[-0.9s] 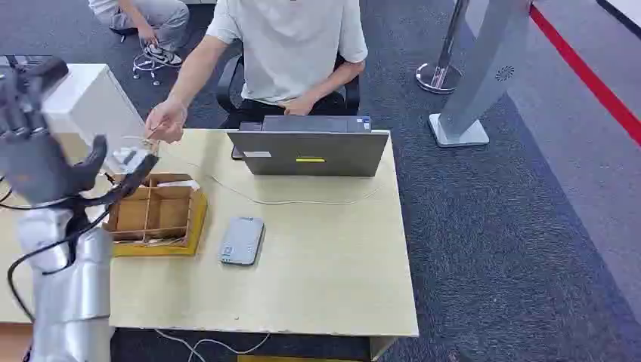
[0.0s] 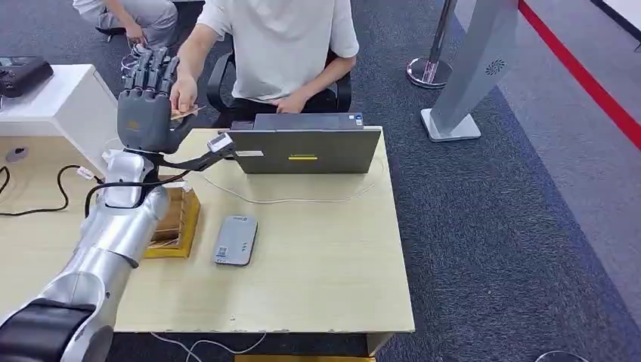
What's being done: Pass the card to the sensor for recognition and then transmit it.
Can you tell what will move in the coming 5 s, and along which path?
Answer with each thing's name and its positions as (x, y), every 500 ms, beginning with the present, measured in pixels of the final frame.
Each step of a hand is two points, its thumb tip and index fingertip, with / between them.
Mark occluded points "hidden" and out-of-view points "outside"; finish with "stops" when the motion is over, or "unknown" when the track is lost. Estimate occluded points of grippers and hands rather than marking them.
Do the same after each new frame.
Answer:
gold patterned card: (186, 113) (182, 104) (193, 151) (204, 197) (214, 206) (227, 223) (227, 216) (209, 171) (191, 126) (184, 126) (180, 137)
robot hand: (192, 116)/(176, 58) (183, 108)/(181, 98) (199, 153)/(196, 143) (214, 198)/(210, 187) (219, 210)/(215, 197) (230, 226)/(228, 213) (230, 219)/(229, 207) (210, 175)/(208, 163) (189, 131)/(187, 120) (192, 165)/(188, 140) (201, 218)/(195, 176)
human hand on the left: (183, 109)/(175, 111) (178, 99)/(167, 99) (199, 115)/(190, 119) (220, 131)/(213, 139) (220, 131)/(213, 139) (220, 131)/(213, 139) (215, 128)/(210, 137) (203, 122)/(201, 130) (190, 115)/(192, 124) (198, 118)/(197, 126) (212, 124)/(206, 131)

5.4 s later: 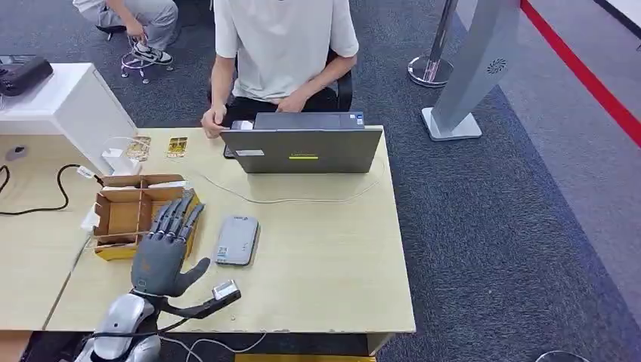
pale gold card: hidden (158, 243) (158, 243) (159, 243) (167, 242) (172, 241) (172, 239) (171, 236) (173, 222) (167, 173) (157, 110)
yellow cardboard box with dividers: (147, 217) (147, 217) (147, 217) (148, 216) (155, 215) (160, 214) stops
robot hand: (207, 261)/(201, 205) (169, 269)/(159, 217) (156, 261)/(144, 211) (166, 250)/(156, 201) (174, 246)/(165, 196) (173, 249)/(163, 199) (170, 246)/(163, 216) (168, 240)/(164, 230) (168, 231)/(163, 222) (160, 186)/(155, 176) (148, 124)/(137, 104)
human hand on the left: (222, 128)/(213, 134) (222, 130)/(216, 138) (222, 130)/(216, 138) (195, 149)/(167, 157) (186, 166)/(148, 174) (192, 168)/(157, 176) (192, 168)/(157, 176) (193, 168)/(158, 176) (192, 161)/(168, 176) (175, 136)/(172, 155) (154, 106)/(159, 114)

